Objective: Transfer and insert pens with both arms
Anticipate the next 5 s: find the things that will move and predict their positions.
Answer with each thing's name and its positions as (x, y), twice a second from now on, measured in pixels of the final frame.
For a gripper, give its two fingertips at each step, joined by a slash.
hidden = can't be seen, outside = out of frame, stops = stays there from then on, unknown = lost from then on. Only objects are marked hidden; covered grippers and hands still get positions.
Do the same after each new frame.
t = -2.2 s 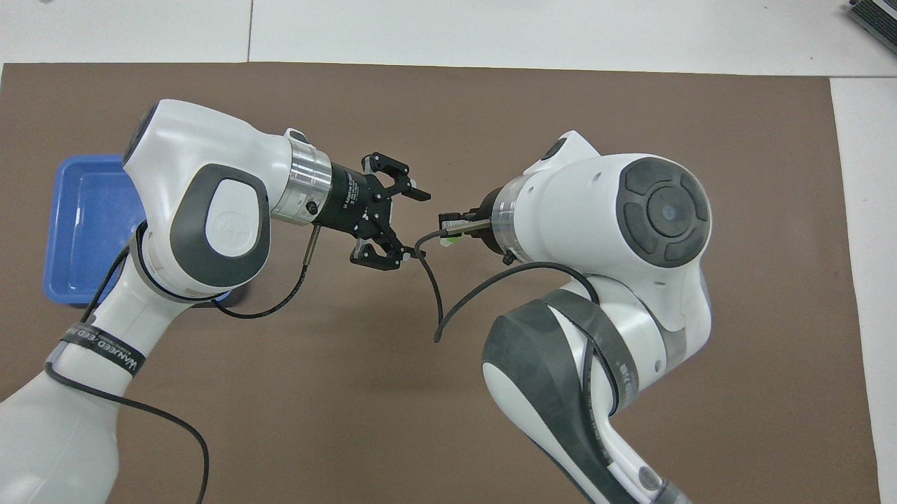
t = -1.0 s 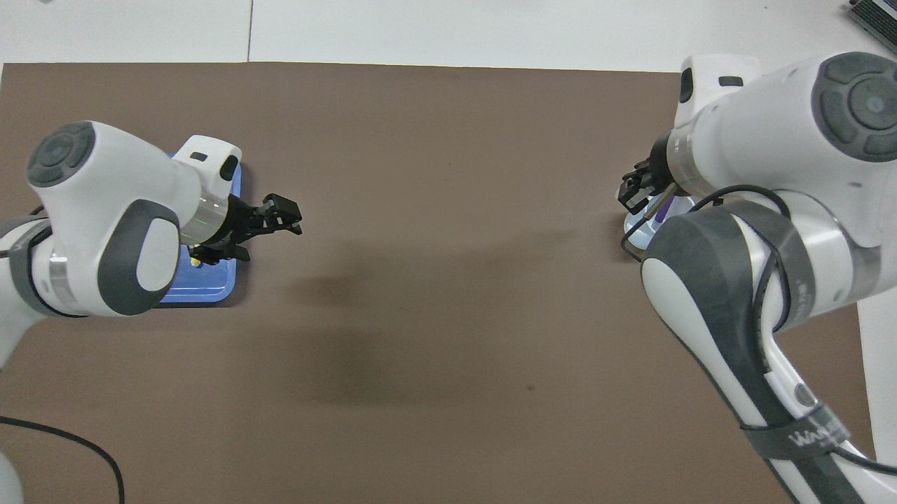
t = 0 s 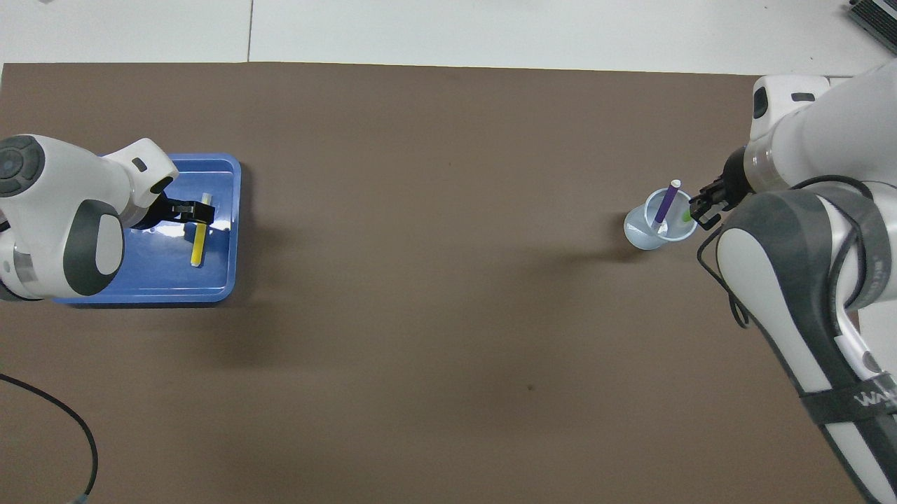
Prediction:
green pen: (697, 211) (690, 211) (680, 215) (676, 218) (666, 220) (652, 223) hidden (652, 223) (652, 223) hidden hidden
yellow pen: (200, 231) (200, 231) (200, 231) (200, 231) (207, 232) (260, 238) (357, 244) (381, 231) (404, 227) (430, 225) (430, 225)
robot's left gripper: (208, 217)/(160, 214) (214, 214)/(175, 211) (216, 218)/(186, 216) (208, 217)/(199, 216) (201, 227)/(193, 228) (263, 230)/(255, 237) (354, 239)/(350, 248) (379, 222)/(377, 232) (410, 217)/(410, 227) (428, 220)/(427, 230) (427, 218)/(427, 229)
robot's right gripper: (705, 195)/(697, 203) (699, 195)/(691, 203) (691, 201)/(683, 209) (686, 203)/(679, 211) (701, 183)/(667, 216) (703, 181)/(661, 220) (674, 176)/(624, 208) (629, 196)/(576, 203) (528, 214)/(482, 198) (489, 216)/(448, 199) (483, 221)/(447, 205)

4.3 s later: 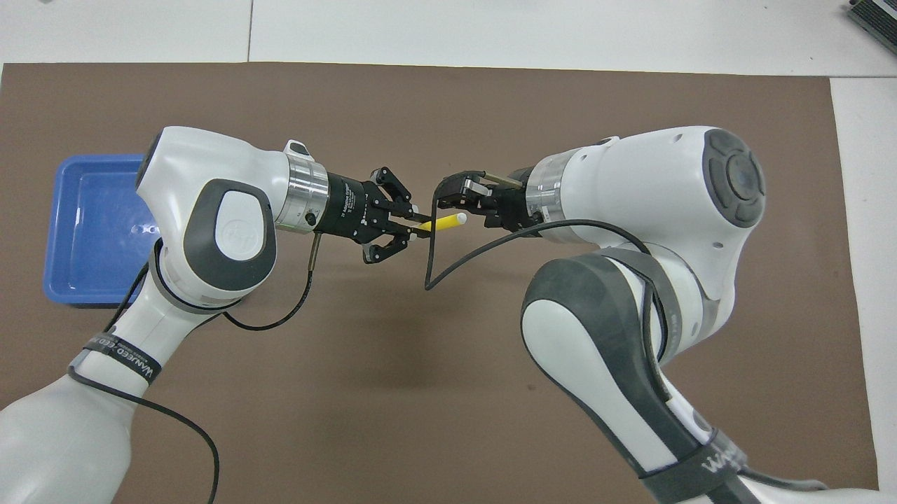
yellow pen: (430, 225) (430, 225) (430, 224) (430, 224) (430, 224) (431, 224) (456, 224) (484, 225) hidden hidden (685, 209)
robot's left gripper: (428, 220)/(427, 231) (427, 218)/(427, 229) (427, 218)/(427, 229) (427, 218)/(427, 229) (428, 219)/(428, 230) (428, 219)/(428, 230) (421, 195)/(418, 249) (397, 198)/(386, 256) (389, 204)/(377, 261) (363, 208)/(338, 259) (316, 218)/(264, 241)
robot's right gripper: (484, 220)/(442, 202) (484, 220)/(447, 204) (475, 225)/(442, 212) (466, 226)/(443, 217) (457, 223)/(446, 219) (456, 222)/(446, 219) (465, 221)/(454, 219) (516, 215)/(505, 216) (578, 208)/(567, 212) (632, 195)/(620, 201) (703, 197)/(692, 205)

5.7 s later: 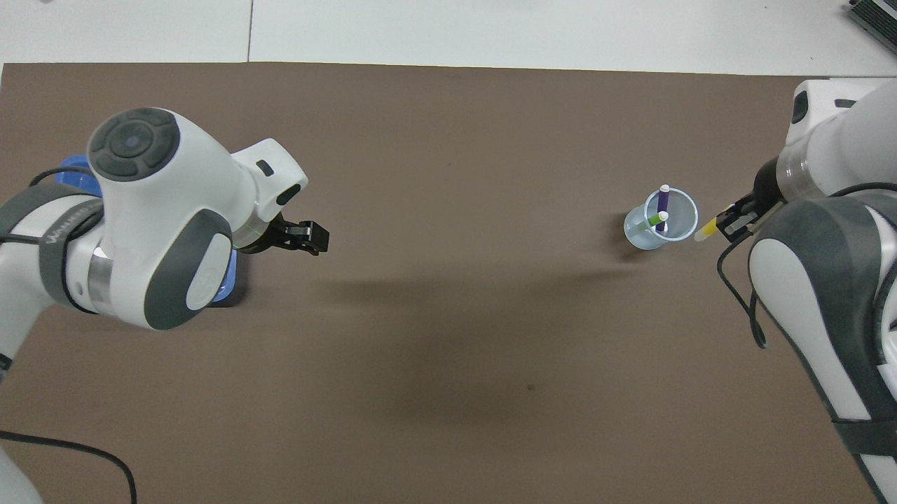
yellow pen: (716, 224) (706, 224) (700, 221) (695, 223) (693, 223) (691, 221) (683, 220) (676, 221) stops
robot's left gripper: (310, 245)/(252, 242) (289, 245)/(236, 218) (192, 215)/(142, 174) (156, 202)/(93, 174) (130, 206)/(52, 188) (129, 208)/(52, 190) (129, 208)/(52, 191) (129, 208)/(52, 191) (112, 211)/(31, 194) (103, 215)/(19, 198) (103, 219)/(20, 201)
robot's right gripper: (735, 212)/(726, 219) (722, 214)/(712, 221) (717, 215)/(707, 222) (710, 217)/(701, 223) (710, 217)/(701, 224) (706, 216)/(697, 223) (704, 213)/(695, 220) (721, 200)/(681, 229) (725, 196)/(678, 232) (731, 189)/(682, 226) (760, 187)/(705, 223)

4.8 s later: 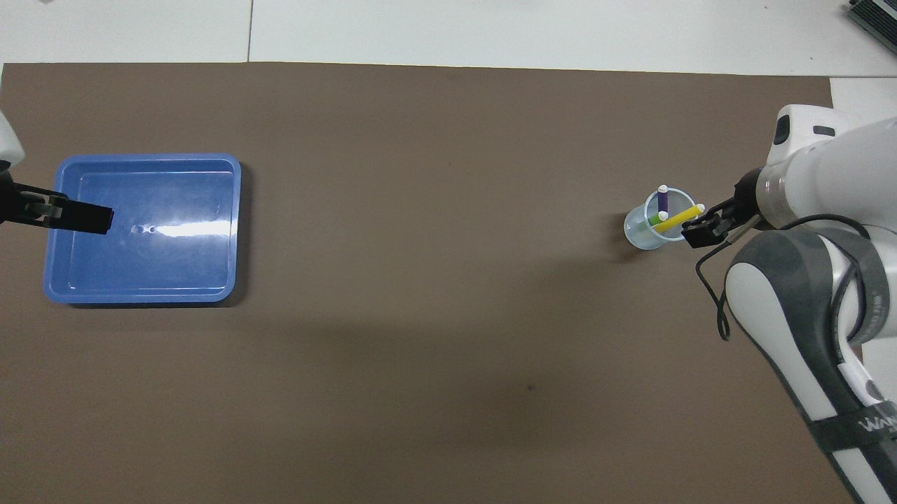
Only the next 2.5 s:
robot's right gripper: (737, 192)/(688, 228) (792, 193)/(729, 223) (839, 220)/(764, 230) (862, 231)/(786, 237) (852, 230)/(776, 238) (852, 230)/(777, 238)

